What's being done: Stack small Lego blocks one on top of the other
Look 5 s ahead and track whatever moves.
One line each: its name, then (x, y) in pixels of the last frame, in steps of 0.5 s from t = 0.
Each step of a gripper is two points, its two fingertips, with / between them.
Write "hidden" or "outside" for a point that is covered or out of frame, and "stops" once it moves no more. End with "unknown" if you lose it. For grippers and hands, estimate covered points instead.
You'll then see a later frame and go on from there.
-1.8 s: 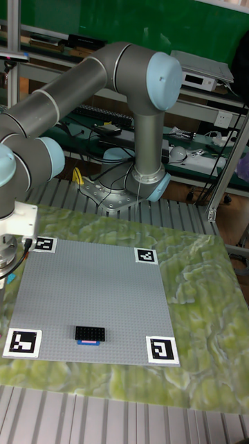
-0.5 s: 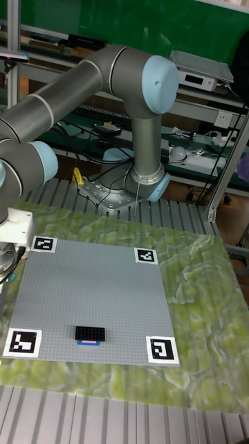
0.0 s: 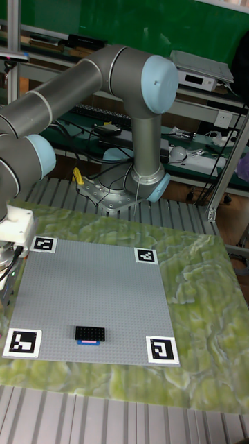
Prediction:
robot gripper: outside outside outside outside outside outside (1, 299)/(13, 281) (2, 304)/(16, 284) (4, 312)/(20, 289) (7, 320)/(24, 293) (5, 319)/(23, 292)

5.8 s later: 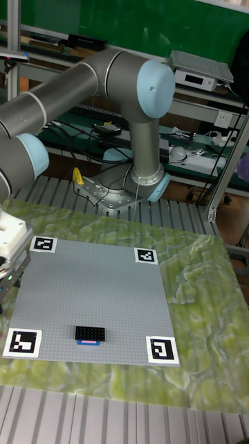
robot gripper: (1, 314)/(18, 288) outside outside outside outside outside outside outside outside (0, 324)/(13, 307) (0, 324)/(12, 308)

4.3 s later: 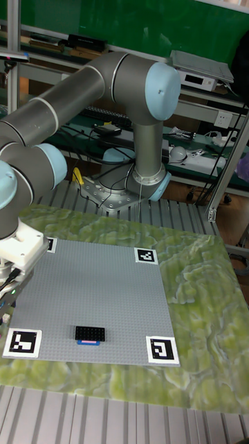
small white Lego brick: (4, 317) (4, 317) (4, 317) (4, 317) (4, 317) (5, 316) (5, 314) (5, 313) (17, 313) (38, 313) (60, 314)
robot gripper: (0, 325)/(13, 307) (0, 324)/(12, 308) (0, 323)/(11, 309) (0, 323)/(12, 309) (1, 323)/(11, 311) (2, 323)/(10, 314) (1, 321)/(9, 313) (1, 319)/(9, 313) (13, 319)/(22, 313) (33, 318)/(44, 314) (53, 317)/(65, 316)

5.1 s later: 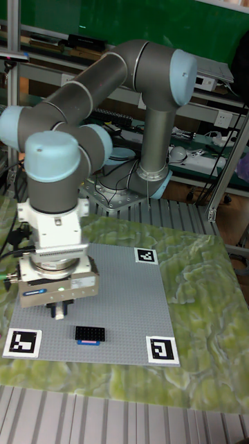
small white Lego brick: (60, 314) (73, 321) (86, 328) (89, 330) (90, 331) (91, 333) stops
robot gripper: (53, 317)/(65, 316) (67, 324)/(79, 323) (80, 331)/(92, 331) (83, 333)/(95, 333) (84, 334)/(96, 334) (85, 336)/(97, 336) stops

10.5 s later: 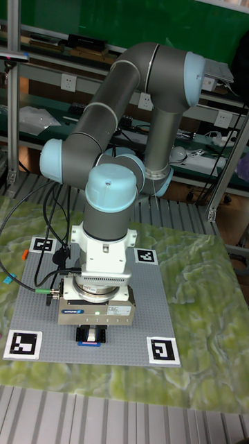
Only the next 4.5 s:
small white Lego brick: (92, 335) (89, 335) (86, 336) (81, 346) (78, 353) (77, 360) (77, 362) stops
robot gripper: (85, 339)/(98, 340) (82, 339)/(95, 339) (79, 339)/(92, 339) (78, 335)/(91, 335) (78, 334)/(90, 333) (78, 337)/(86, 337) (68, 337)/(75, 336) (45, 332)/(52, 331) (22, 328)/(30, 326) (0, 323)/(8, 321)

